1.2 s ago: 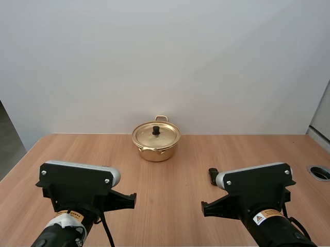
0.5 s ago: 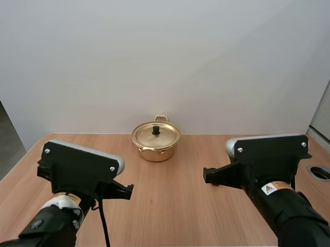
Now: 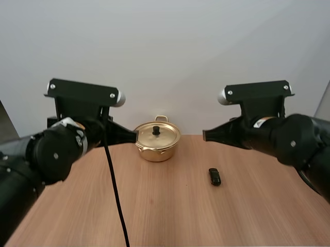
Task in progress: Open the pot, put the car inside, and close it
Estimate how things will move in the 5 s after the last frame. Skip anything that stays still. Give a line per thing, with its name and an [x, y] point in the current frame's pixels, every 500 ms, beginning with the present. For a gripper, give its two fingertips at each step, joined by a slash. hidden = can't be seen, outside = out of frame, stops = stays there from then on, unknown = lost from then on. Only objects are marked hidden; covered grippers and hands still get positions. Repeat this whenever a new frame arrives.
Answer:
gold pot lid with black knob: [156, 135] [156, 135] [156, 135] [156, 135] [156, 135] [156, 135] [146, 107] [136, 79] [126, 51] [126, 35] [133, 39]
black toy car: [214, 177] [214, 177] [214, 177] [214, 177] [214, 177] [214, 177] [203, 157] [191, 137] [180, 117] [162, 134] [149, 144]
robot's left gripper: [111, 118]/[111, 118] [135, 90]/[143, 94] [144, 102]/[160, 109] [148, 128]/[163, 133] [150, 125]/[164, 130] [150, 127]/[164, 133] [153, 128]/[160, 131] [147, 109]/[154, 112] [121, 37]/[131, 39] [119, 15]/[130, 16] [121, 21]/[132, 22]
robot's right gripper: [230, 126]/[230, 126] [214, 133]/[233, 130] [206, 162]/[228, 159] [206, 167]/[227, 164] [205, 169]/[227, 166] [205, 176]/[226, 173] [210, 179]/[220, 178] [210, 142]/[220, 140] [173, 119]/[182, 117] [153, 141]/[162, 139] [168, 125]/[172, 125]

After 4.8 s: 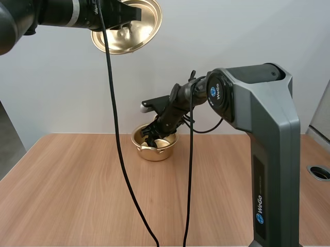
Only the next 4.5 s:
gold pot lid with black knob: [127, 25] [142, 59] [152, 107] [153, 118] [155, 130] [155, 134] stops
robot's left gripper: [119, 15]/[130, 16] [138, 51]/[147, 52] [152, 99]/[159, 102] [153, 125]/[159, 127] [151, 127]/[163, 130] [141, 93]/[141, 93] [127, 91]/[127, 91] [103, 104]/[103, 104] [112, 175]/[112, 175] [112, 176]/[112, 176]
robot's right gripper: [152, 139]/[164, 135] [209, 111]/[209, 111] [233, 117]/[233, 117] [234, 118]/[234, 118] [234, 118]/[234, 118] [223, 111]/[223, 111] [222, 112]/[222, 112] [226, 154]/[226, 154] [240, 164]/[240, 164] [231, 183]/[231, 183]

